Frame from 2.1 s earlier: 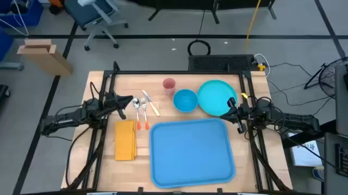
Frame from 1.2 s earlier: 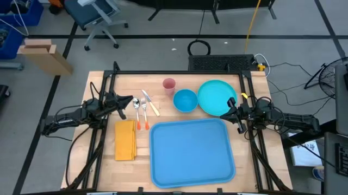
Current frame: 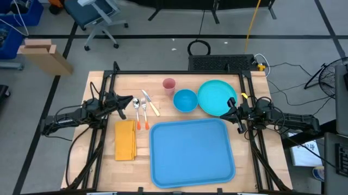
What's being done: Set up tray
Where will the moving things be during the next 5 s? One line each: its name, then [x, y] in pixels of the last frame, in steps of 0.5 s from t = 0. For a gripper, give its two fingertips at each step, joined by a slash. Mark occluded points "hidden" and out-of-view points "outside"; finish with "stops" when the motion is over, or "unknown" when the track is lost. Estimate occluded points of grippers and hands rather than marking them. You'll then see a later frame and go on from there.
robot's left gripper: [133, 96]/[133, 97] [133, 96]/[133, 97] [133, 96]/[133, 97] [133, 97]/[134, 98] [134, 93]/[135, 94] [175, 76]/[175, 77] [210, 70]/[211, 72] [204, 71]/[205, 76] [172, 86]/[172, 86] [147, 105]/[147, 105] [146, 103]/[146, 103]
robot's right gripper: [219, 119]/[219, 119] [219, 119]/[219, 119] [219, 119]/[219, 119] [219, 119]/[219, 119] [218, 119]/[218, 119] [219, 118]/[219, 118] [219, 118]/[219, 118] [219, 118]/[219, 118] [218, 119]/[218, 119] [217, 113]/[217, 113] [226, 90]/[226, 90]

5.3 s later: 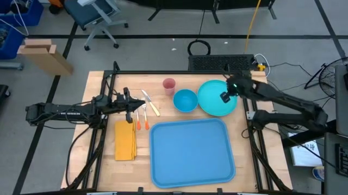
teal plate: [217, 97] [217, 97] [217, 97] [217, 97] [216, 96] [214, 84] [213, 76] [211, 123] [212, 141] [210, 150] [208, 153]
robot's right gripper: [227, 86]/[227, 86] [229, 85]/[234, 81] [227, 88]/[232, 84] [228, 89]/[232, 86] [230, 87]/[231, 87] [231, 76]/[231, 76] [231, 69]/[231, 69] [221, 103]/[221, 103] [218, 122]/[218, 122] [211, 131]/[211, 131] [211, 131]/[212, 131]

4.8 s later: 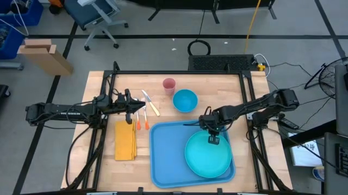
blue bowl: [185, 101] [185, 101] [185, 101] [185, 101] [185, 101] [185, 101] [185, 101] [185, 101] [186, 101] [186, 101] [189, 112]
robot's left gripper: [145, 103]/[146, 104] [145, 103]/[146, 104] [146, 103]/[146, 104] [146, 104]/[146, 105] [154, 98]/[154, 98] [181, 93]/[182, 98] [194, 89]/[194, 98] [187, 84]/[187, 92] [184, 86]/[185, 94] [186, 89]/[186, 90] [192, 97]/[192, 97]
robot's right gripper: [212, 131]/[212, 131] [211, 133]/[212, 129] [205, 125]/[205, 122] [215, 124]/[215, 124] [215, 117]/[215, 117] stops

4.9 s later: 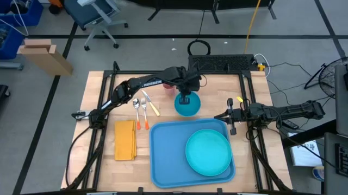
teal plate: [209, 153] [209, 153] [209, 153] [209, 153] [209, 153] [209, 153] [208, 153] [205, 154] [200, 155] stops
blue bowl: [188, 104] [193, 137] [195, 146] [193, 144] [188, 144] [187, 142] [186, 141] [186, 141] [188, 145] [194, 153] [196, 151]
blue tray: [192, 153] [192, 153] [192, 153] [192, 153] [192, 153] [192, 153] [192, 153] [188, 154] [183, 155] stops
robot's left gripper: [190, 92]/[190, 93] [202, 130]/[202, 130] [205, 133]/[205, 133] [203, 131]/[203, 132] [198, 130]/[198, 130] [197, 129]/[197, 130] [196, 127]/[196, 127] [195, 127]/[195, 127] [195, 129]/[195, 129] [204, 139]/[203, 140] [204, 138]/[204, 138]
robot's right gripper: [214, 117]/[214, 117] [214, 118]/[214, 118] [214, 119]/[214, 119] [218, 111]/[218, 111] [235, 119]/[235, 119] [239, 133]/[239, 133] [234, 146]/[234, 146] [229, 153]/[229, 153] [226, 154]/[226, 154] [217, 135]/[217, 135] [215, 118]/[215, 118]

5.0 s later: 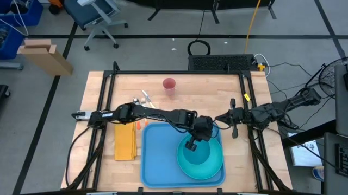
blue bowl: [196, 151] [197, 150] [200, 157] [200, 154] stops
robot's left gripper: [204, 138]/[204, 138] [204, 139]/[204, 139] [207, 143]/[206, 145] [207, 132]/[204, 137] [176, 129]/[176, 129] [152, 113]/[152, 113] [150, 107]/[150, 107] [150, 105]/[150, 106] [148, 97]/[149, 98] stops
robot's right gripper: [215, 118]/[215, 118] [215, 116]/[215, 116] [215, 117]/[215, 117] [215, 119]/[215, 119] [216, 121]/[216, 121] [215, 124]/[215, 124] [213, 123]/[213, 123] [210, 107]/[210, 107] [187, 86]/[187, 86] [173, 78]/[173, 78] [169, 89]/[167, 82]

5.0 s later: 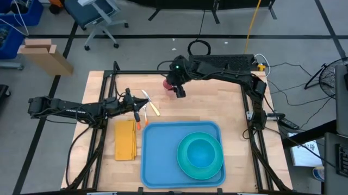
pink cup: [169, 87] [169, 87] [171, 85] [172, 100] [173, 116] [174, 129] [175, 132] stops
robot's right gripper: [168, 89]/[167, 82] [168, 91]/[167, 84] [171, 90]/[171, 84] [171, 87]/[171, 87] [177, 113]/[177, 113] [176, 136]/[176, 136] [176, 138]/[176, 138] [177, 137]/[177, 137] [180, 138]/[180, 138] [181, 139]/[179, 136] [179, 141]/[177, 136]

